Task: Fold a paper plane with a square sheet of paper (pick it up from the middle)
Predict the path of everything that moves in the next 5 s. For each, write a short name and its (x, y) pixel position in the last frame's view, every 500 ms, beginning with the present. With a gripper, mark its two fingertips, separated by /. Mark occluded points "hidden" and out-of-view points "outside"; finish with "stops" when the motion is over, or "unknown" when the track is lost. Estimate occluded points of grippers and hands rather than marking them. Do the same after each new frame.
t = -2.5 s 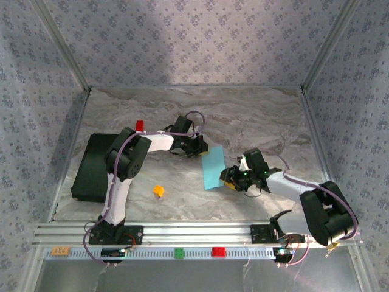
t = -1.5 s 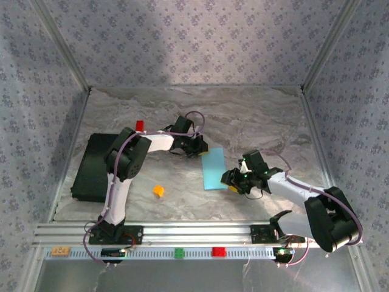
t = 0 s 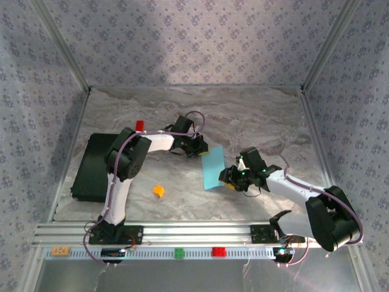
robot's left gripper: (208, 152)/(208, 152) (208, 152)/(208, 152) (208, 152)/(208, 152) (209, 153)/(209, 153) (209, 153)/(210, 153) (205, 146)/(213, 142) (201, 155)/(209, 155) (213, 178)/(223, 187) (212, 175)/(222, 189) (214, 175)/(222, 187) (217, 179)/(219, 182)
robot's right gripper: (219, 180)/(226, 184) (218, 177)/(224, 181) (217, 177)/(223, 181) (214, 169)/(220, 174) (216, 168)/(220, 171) (219, 169)/(219, 169) (218, 165)/(220, 167) stops

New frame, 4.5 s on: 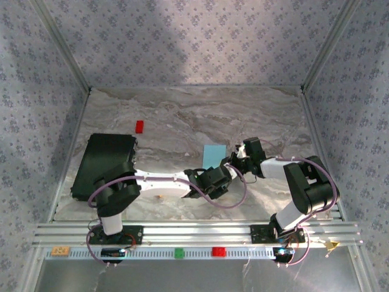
robot's left gripper: (214, 175)/(222, 187) (217, 179)/(219, 182) (217, 179)/(217, 179) (218, 173)/(218, 173) (216, 172)/(217, 173) (216, 173)/(216, 173) (215, 170)/(215, 170) (211, 169)/(211, 169) (209, 171)/(209, 171) stops
robot's right gripper: (219, 166)/(219, 167) (219, 166)/(220, 167) (225, 163)/(227, 165) (227, 170)/(228, 171) (219, 172)/(219, 172) (219, 171)/(219, 171) (221, 176)/(221, 176) stops

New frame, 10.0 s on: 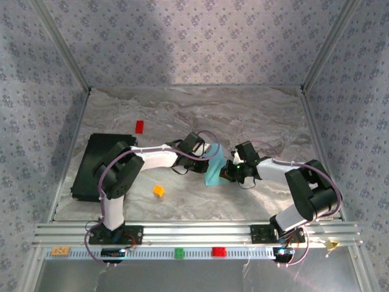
robot's right gripper: (220, 176)/(221, 176) (220, 176)/(221, 176) (220, 176)/(221, 176) (221, 176)/(221, 176) (221, 176)/(221, 176) (218, 166)/(218, 166) (212, 164)/(212, 164) (216, 169)/(216, 169) (220, 164)/(220, 164) (224, 161)/(224, 161) (225, 162)/(225, 163)

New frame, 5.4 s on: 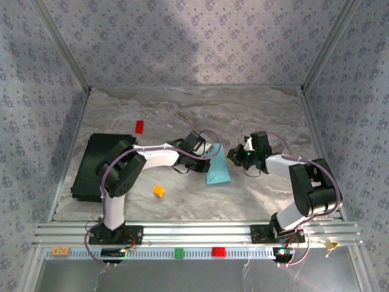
robot's left gripper: (207, 169)/(207, 169) (207, 169)/(207, 169) (204, 168)/(209, 169) (211, 167)/(212, 167) (220, 171)/(220, 171) (219, 175)/(220, 175) (215, 179)/(215, 179) (214, 181)/(214, 181) (209, 186)/(210, 186) (215, 176)/(215, 176) (212, 178)/(212, 178)
robot's right gripper: (226, 157)/(226, 157) (217, 167)/(217, 167) stops

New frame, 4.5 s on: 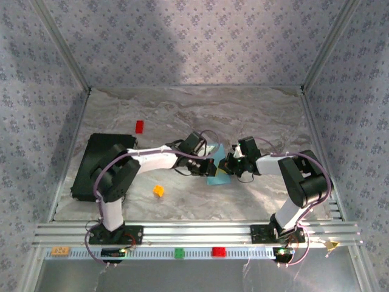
robot's left gripper: (216, 175)/(216, 175) (212, 178)/(212, 178) (212, 179)/(212, 179) (212, 178)/(212, 178) (212, 179)/(212, 179) (210, 179)/(210, 179) (209, 180)/(209, 180) (217, 171)/(217, 171) (215, 177)/(215, 177) (210, 181)/(211, 181) (206, 185)/(206, 185)
robot's right gripper: (218, 168)/(218, 168) (218, 168)/(218, 168) (214, 171)/(214, 171) (216, 170)/(216, 170) (223, 165)/(223, 165) (229, 160)/(229, 160) (219, 167)/(219, 167) stops

